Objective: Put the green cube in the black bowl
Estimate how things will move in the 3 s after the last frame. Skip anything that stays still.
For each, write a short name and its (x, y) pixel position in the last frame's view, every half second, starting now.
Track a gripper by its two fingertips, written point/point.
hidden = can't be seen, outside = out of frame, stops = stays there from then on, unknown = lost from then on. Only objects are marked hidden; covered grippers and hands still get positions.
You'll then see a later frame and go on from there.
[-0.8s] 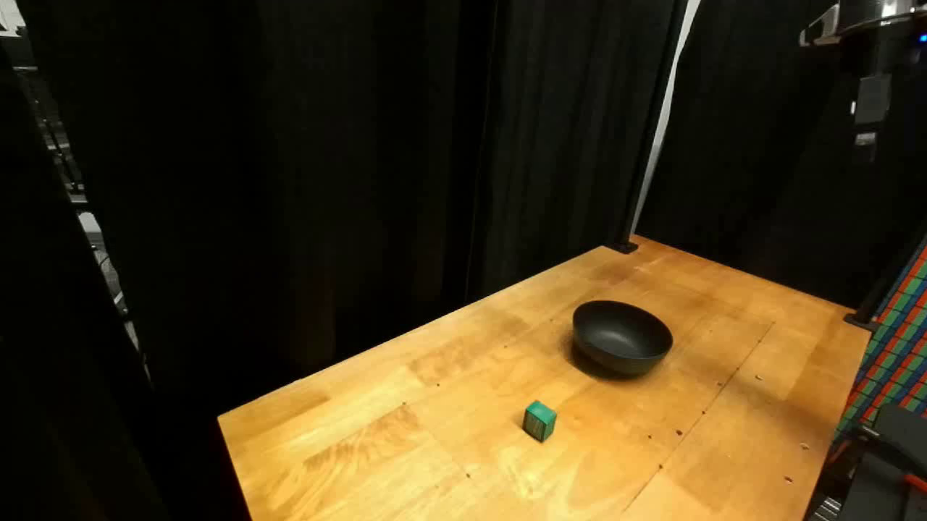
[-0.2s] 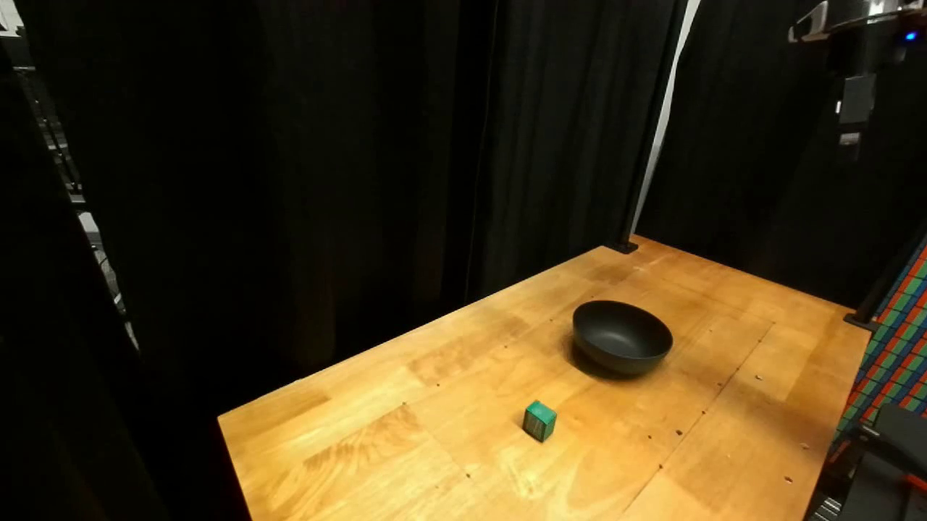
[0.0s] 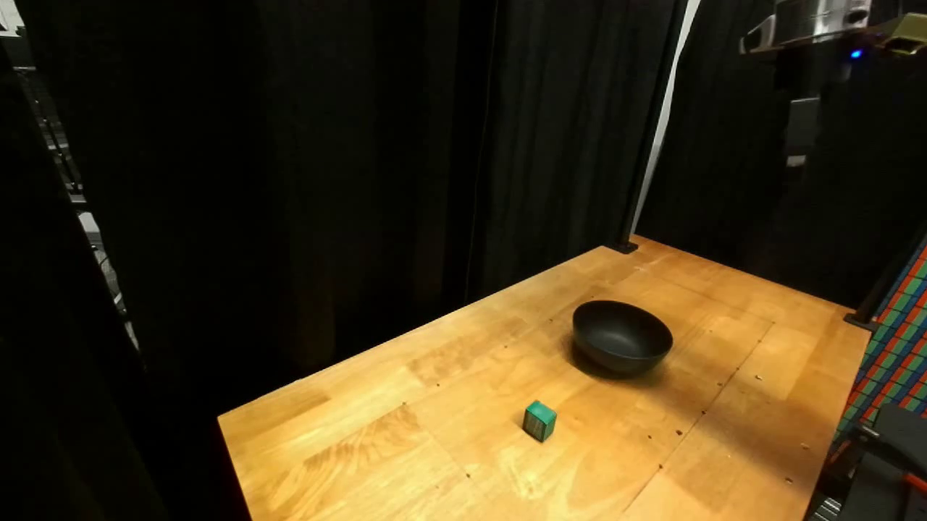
green cube: (539, 421) (539, 421) (539, 421) (539, 421) hidden (543, 402) (546, 376)
gripper: (796, 172)/(793, 185) (676, 257)/(674, 288) (611, 362)/(605, 410) (581, 388)/(562, 436) (559, 406)/(537, 448) (543, 410)/(533, 426) (565, 326)/(556, 339)

